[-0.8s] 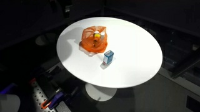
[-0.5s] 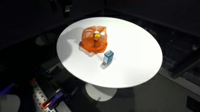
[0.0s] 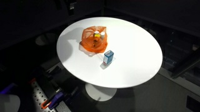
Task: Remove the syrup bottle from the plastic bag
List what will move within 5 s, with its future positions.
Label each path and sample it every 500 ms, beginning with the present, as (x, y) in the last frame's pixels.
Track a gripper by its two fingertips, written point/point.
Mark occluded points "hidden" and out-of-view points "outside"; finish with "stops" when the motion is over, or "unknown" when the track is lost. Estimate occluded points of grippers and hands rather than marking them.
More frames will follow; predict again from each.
gripper: (71, 16)/(61, 11) (89, 8)/(78, 3) (99, 14)/(88, 9) (99, 13)/(89, 8) (98, 11)/(87, 6) (101, 16)/(91, 11) (102, 28)/(93, 22) (99, 33)/(91, 28) (99, 36)/(91, 31) (100, 37)/(92, 32) (99, 38)/(93, 35)

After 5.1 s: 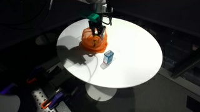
syrup bottle with yellow cap: (97, 41) (96, 40) (96, 30) (106, 20) (114, 28) (114, 36) (115, 41) (114, 44) (113, 45) stops
gripper: (98, 38)/(93, 35) (98, 37)/(94, 35) (98, 27)/(94, 24) (108, 16)/(103, 14) (116, 24)/(111, 22) (116, 34)/(112, 31) (118, 39)/(113, 36) (116, 41)/(112, 39) (118, 41)/(109, 36) (116, 31)/(106, 26) (104, 22)/(94, 16)

